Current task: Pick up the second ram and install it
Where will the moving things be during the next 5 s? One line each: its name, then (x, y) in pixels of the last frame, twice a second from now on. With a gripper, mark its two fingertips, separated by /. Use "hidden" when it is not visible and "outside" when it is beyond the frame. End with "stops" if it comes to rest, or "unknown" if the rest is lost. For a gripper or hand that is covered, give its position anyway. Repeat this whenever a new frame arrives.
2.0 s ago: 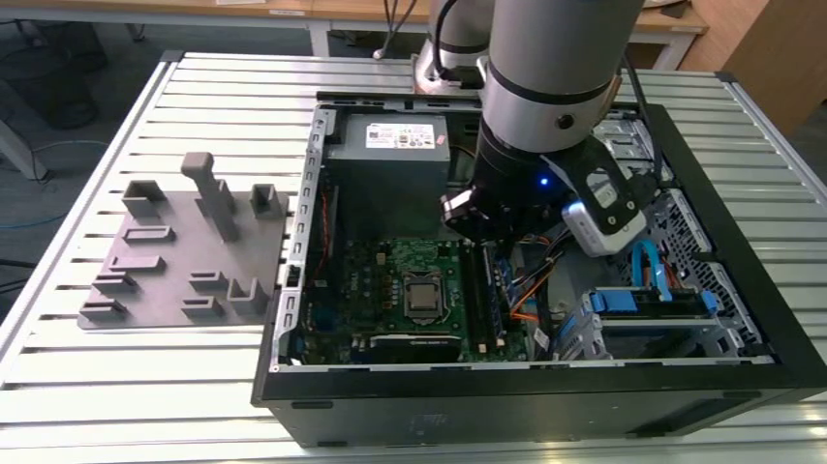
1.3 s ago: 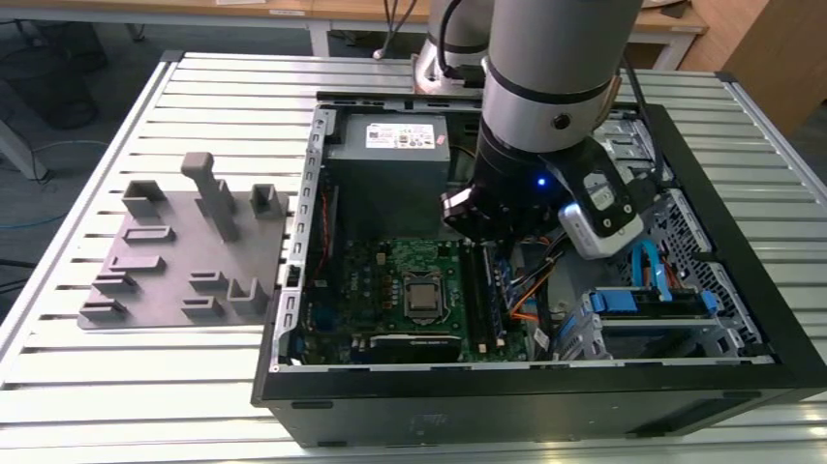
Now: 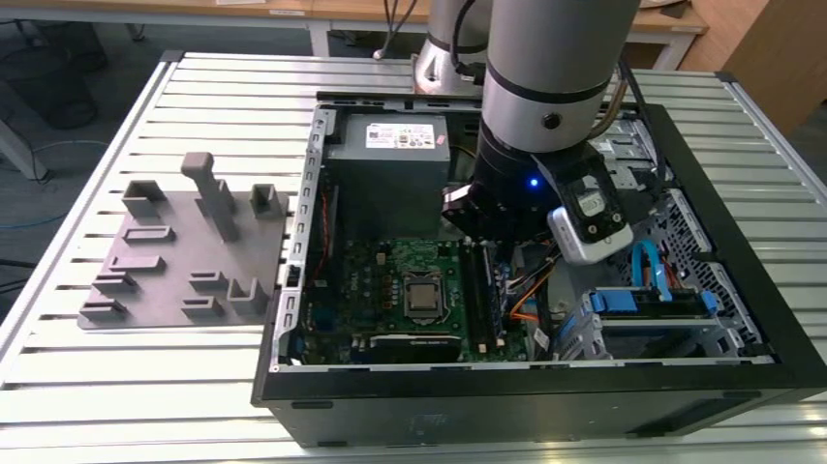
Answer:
blue RAM stick: (491, 254) (486, 253) (485, 254) (485, 256) (484, 258) (483, 259) (482, 260) (483, 266) (485, 272) (484, 277) (483, 280)
gripper: (504, 257)/(501, 257) (500, 257)/(497, 257) (498, 257)/(495, 257) (498, 256)/(494, 256) (489, 257)/(486, 257) (489, 257)/(485, 257) (489, 257)/(486, 257) (491, 260)/(488, 260) (490, 265)/(487, 265) (488, 269)/(485, 269) (487, 273)/(484, 273)

